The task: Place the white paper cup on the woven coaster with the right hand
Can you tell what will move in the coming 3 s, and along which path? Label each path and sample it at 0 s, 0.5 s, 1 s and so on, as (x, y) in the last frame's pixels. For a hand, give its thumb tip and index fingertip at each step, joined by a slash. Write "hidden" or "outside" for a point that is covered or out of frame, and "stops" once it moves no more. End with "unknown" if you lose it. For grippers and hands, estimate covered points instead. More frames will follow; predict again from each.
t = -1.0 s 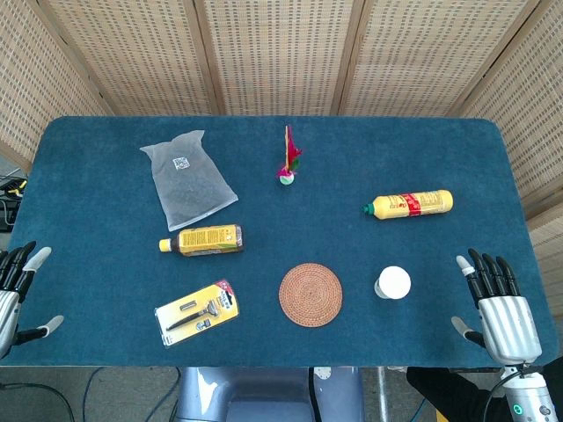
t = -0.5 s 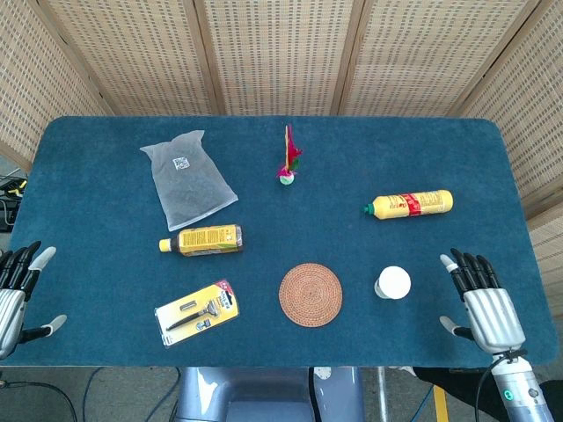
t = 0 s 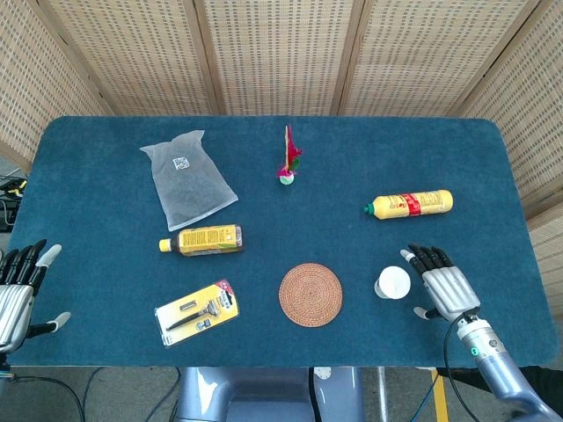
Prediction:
white paper cup: (392, 283) (392, 283) (385, 285) (339, 283) (310, 294) stops
right robot hand: (415, 309)/(402, 251) (402, 305)/(388, 256) (386, 302)/(376, 265) (341, 300)/(329, 265) (314, 308)/(297, 272) (320, 311)/(290, 259) (381, 288)/(366, 230)

